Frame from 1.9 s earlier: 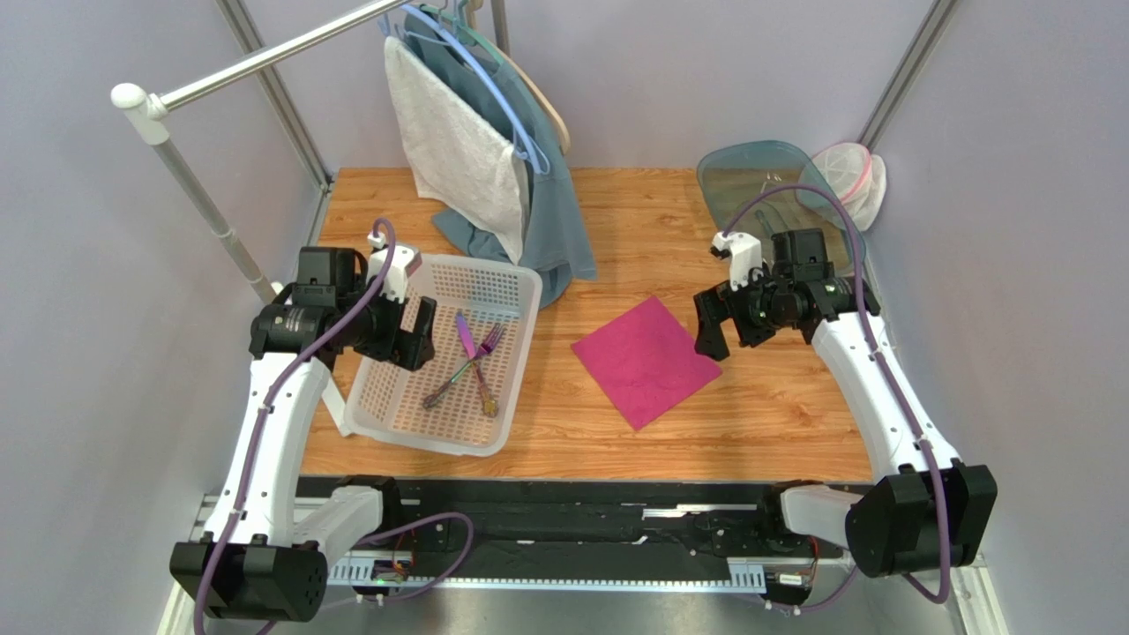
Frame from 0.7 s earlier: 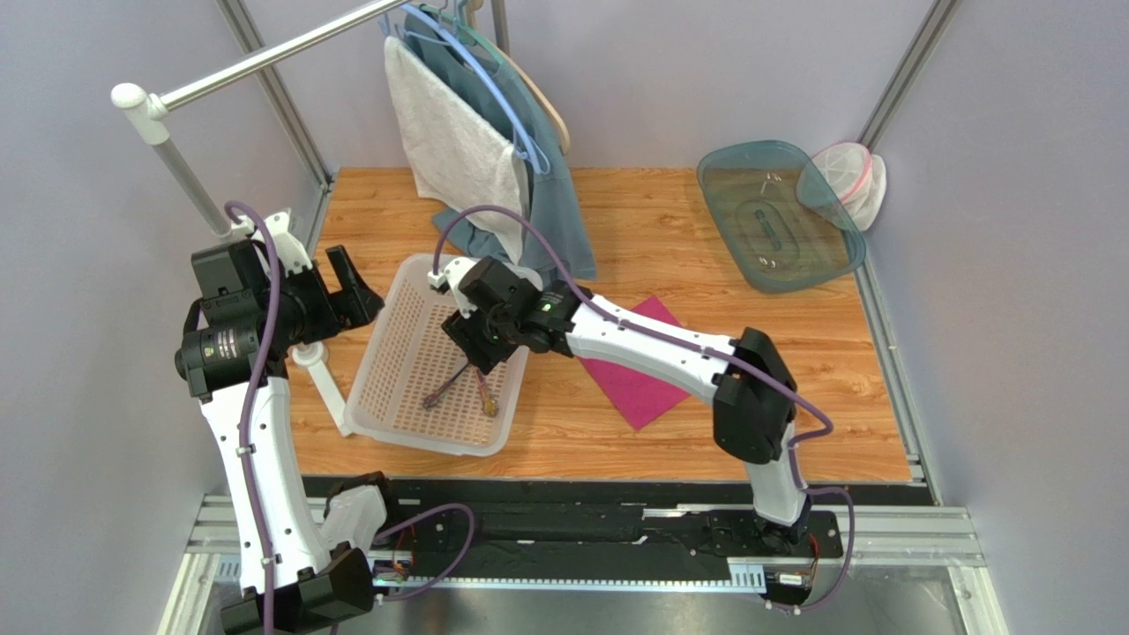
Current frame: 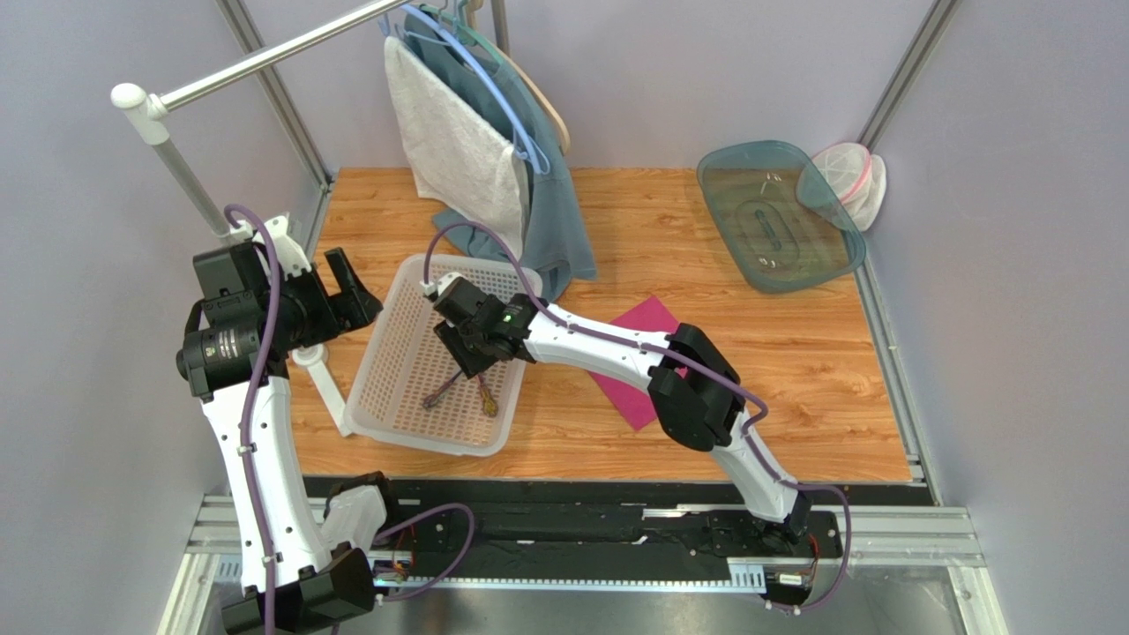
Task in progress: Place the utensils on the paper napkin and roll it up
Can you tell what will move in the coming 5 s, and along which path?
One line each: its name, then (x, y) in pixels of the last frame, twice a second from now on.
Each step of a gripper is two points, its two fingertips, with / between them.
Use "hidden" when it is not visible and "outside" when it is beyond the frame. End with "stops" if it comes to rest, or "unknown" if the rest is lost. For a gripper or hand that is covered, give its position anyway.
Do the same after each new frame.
purple knife with gold handle: (475, 363) (475, 363) (473, 360) (473, 355) (466, 322) (532, 325) (625, 333) (663, 321) (662, 327) (658, 333) (656, 335)
purple fork with dark handle: (464, 365) (464, 365) (464, 365) (464, 362) (425, 370) stops
robot's left gripper: (330, 321)/(377, 303) (328, 322)/(376, 305) (329, 322)/(377, 305) (333, 320)/(380, 302) (334, 318)/(380, 301) (340, 312)/(387, 298) (383, 309)/(426, 320) (377, 271)/(423, 281) stops
robot's right gripper: (467, 366)/(481, 356) (473, 378)/(483, 371) (478, 370)/(478, 370) (481, 363)/(481, 363) (465, 330)/(465, 330) (506, 323)/(506, 323) (628, 361)/(628, 361) (670, 324)/(670, 324) (660, 337)/(660, 337) (656, 341)/(656, 341) (654, 345)/(655, 345)

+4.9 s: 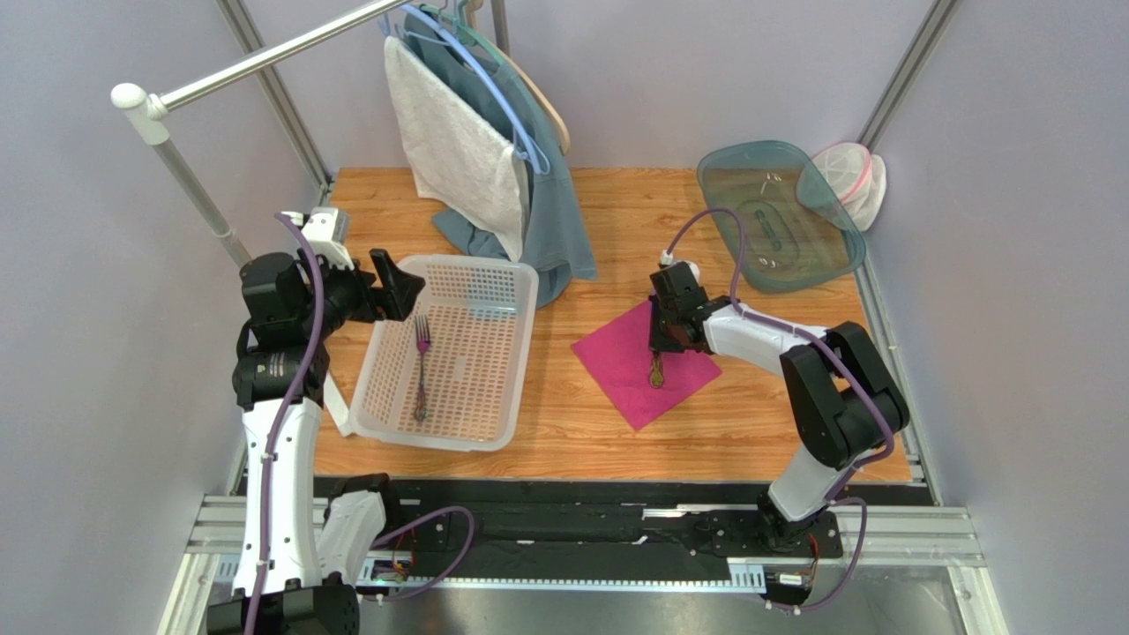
purple fork with dark handle: (422, 367) (422, 367) (422, 367) (422, 367) (422, 367) (421, 366) (420, 363) (421, 359) (420, 355) (420, 355) (453, 347)
robot's left gripper: (375, 276)/(421, 279) (374, 276)/(419, 278) (376, 290)/(421, 289) (395, 334)/(416, 327) (415, 350)/(421, 349) (415, 366)/(426, 364) (422, 361)/(429, 361) (419, 359)/(431, 358) (418, 350)/(430, 349) (417, 351)/(428, 351) (429, 347)/(429, 347)
robot's right gripper: (655, 345)/(655, 345) (649, 343)/(658, 344) (638, 327)/(667, 329) (652, 303)/(687, 306) (652, 311)/(688, 314) (658, 312)/(693, 316) (671, 310)/(705, 315) (677, 310)/(711, 316) stops

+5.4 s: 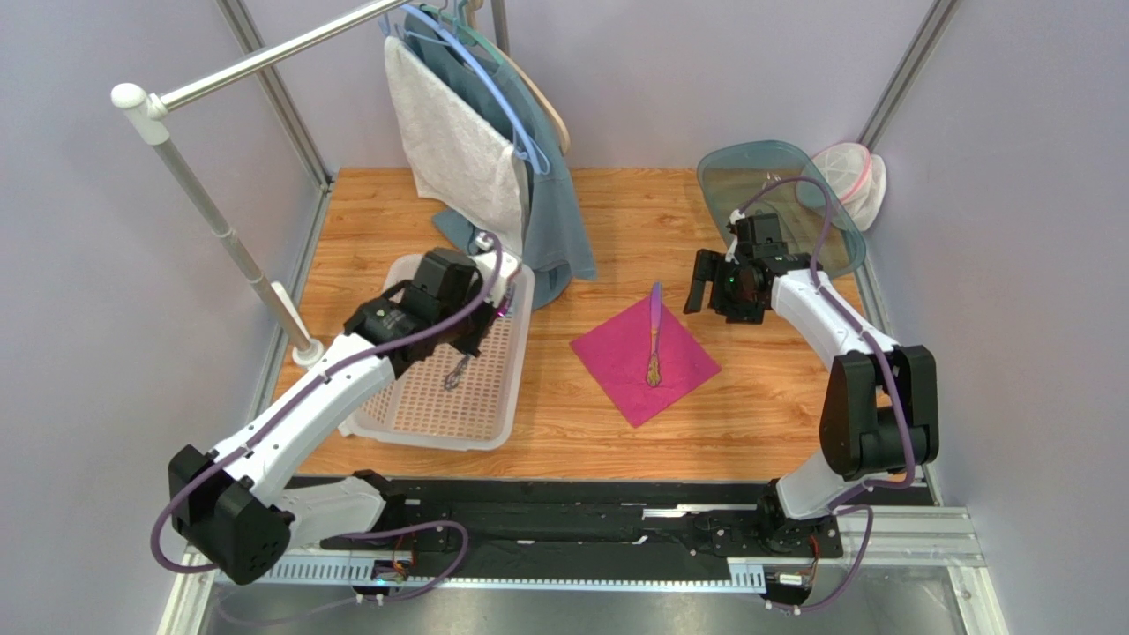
purple fork with dark handle: (480, 340) (615, 325) (639, 331) stops
robot's left gripper: (487, 332)/(487, 332) (623, 320)/(623, 320) (645, 322)/(645, 322) (646, 321)/(646, 321) (651, 324)/(651, 324) (643, 324)/(646, 324) (632, 308)/(661, 314) (600, 297)/(630, 337) (625, 381)/(618, 426) (634, 416)/(625, 437) (638, 415)/(632, 430)
robot's right gripper: (687, 310)/(726, 319) (709, 305)/(755, 317) (710, 313)/(756, 326) (710, 318)/(756, 331) (711, 318)/(757, 331) (711, 318)/(757, 331) (712, 310)/(757, 320) (689, 315)/(723, 325) (681, 331)/(706, 344) stops

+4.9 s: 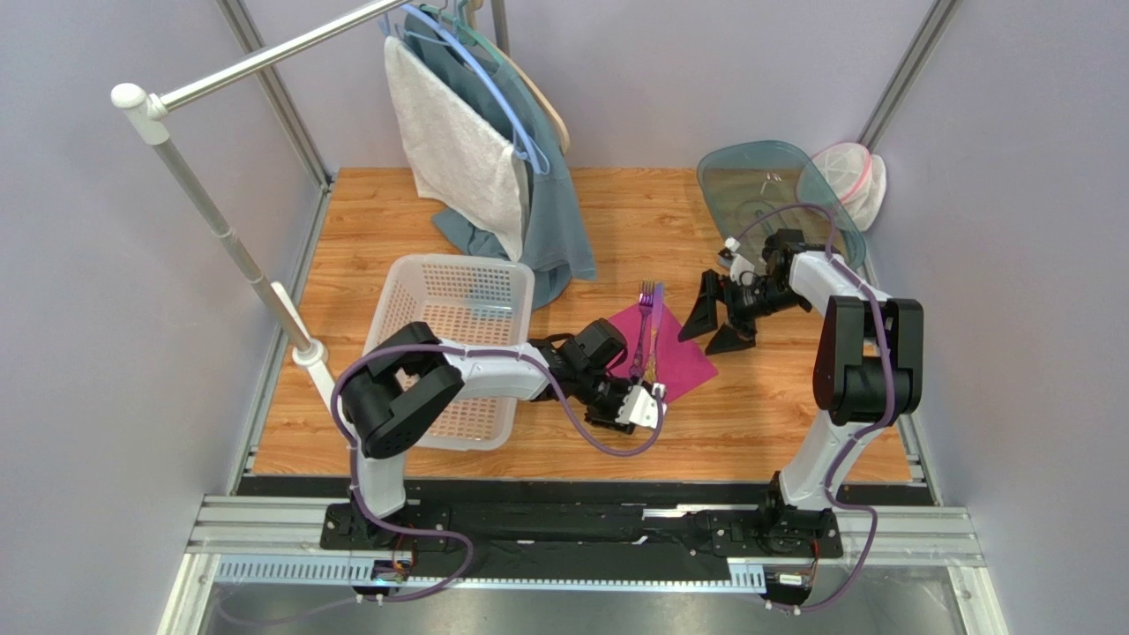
robot's left gripper: (638, 415)/(631, 432) (639, 427)/(639, 427) (659, 426)/(659, 426) (649, 415)/(645, 425) (643, 423)/(639, 434) (646, 427)/(646, 427) (651, 401)/(651, 401) (647, 367)/(647, 367) (642, 359)/(642, 359) (642, 359)/(642, 359) (639, 349)/(643, 359)
robot's right gripper: (681, 338)/(704, 351) (681, 338)/(704, 351) (681, 341)/(704, 353) (681, 340)/(704, 353) (681, 341)/(704, 353) (683, 340)/(706, 352) (684, 340)/(705, 352) (688, 344)/(700, 351) (679, 371)/(685, 375) (659, 377)/(664, 380) (663, 385)/(665, 387)

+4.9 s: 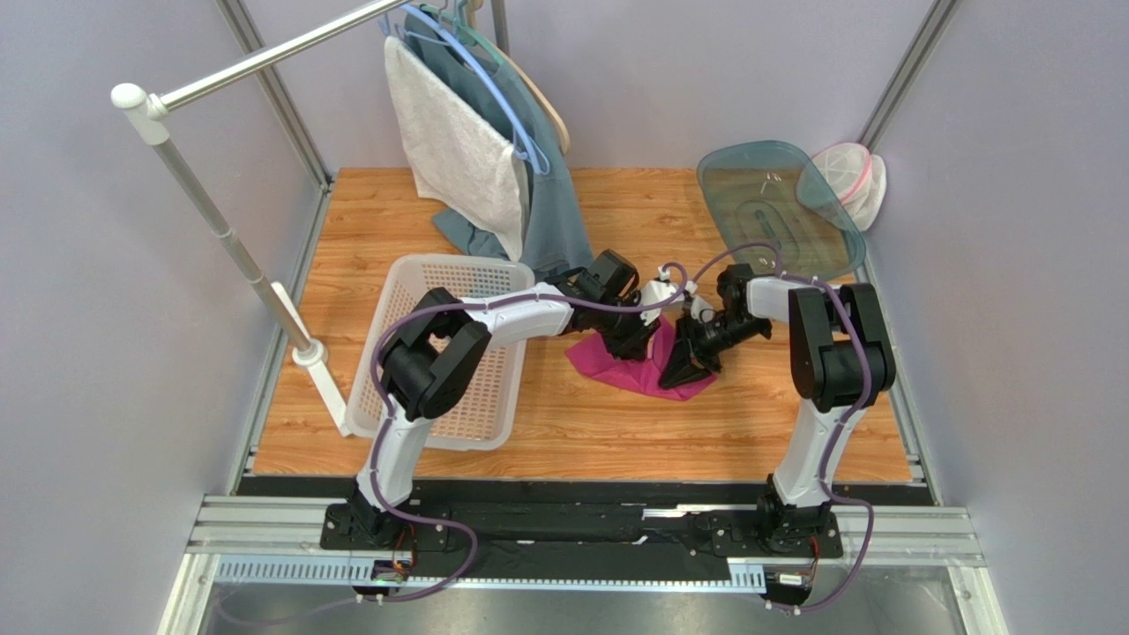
robot's left gripper: (642, 354)/(644, 358) (623, 350)/(631, 364) (617, 366)/(620, 372) (620, 368)/(620, 368) (620, 368)/(620, 368) (609, 374)/(612, 379) (620, 370)/(622, 373) (606, 361)/(611, 366) (632, 367)/(632, 367) (623, 373)/(623, 373) (617, 379)/(617, 379)

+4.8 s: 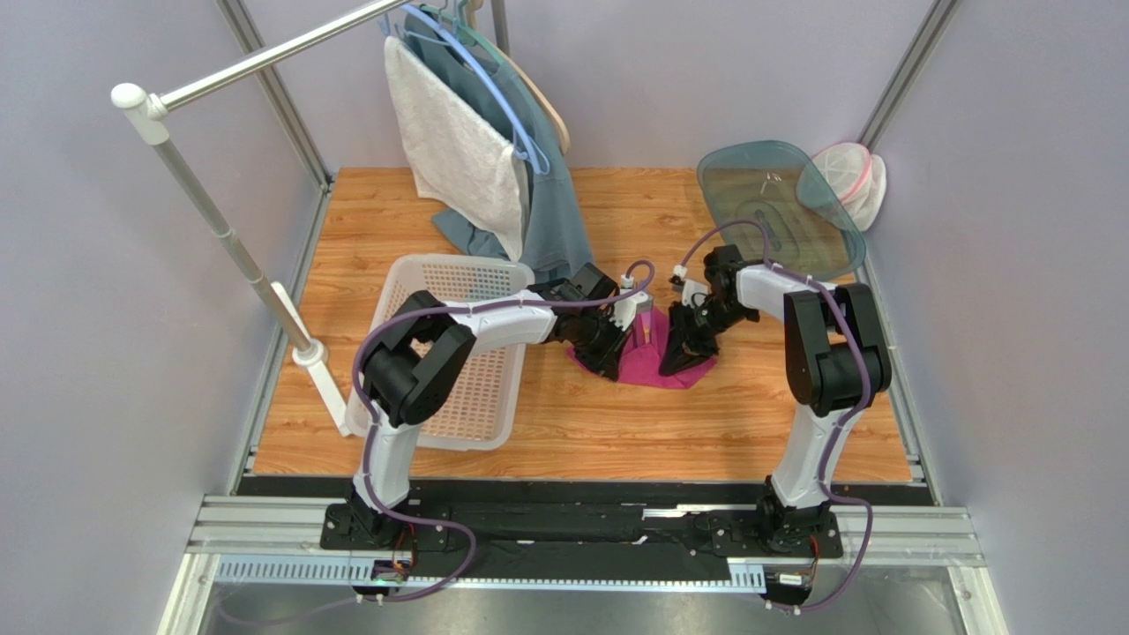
robot's right gripper: (662, 371)/(665, 372) (655, 382)/(658, 383) (655, 386)/(658, 387) (675, 390)/(677, 391) (658, 376)/(660, 377) stops

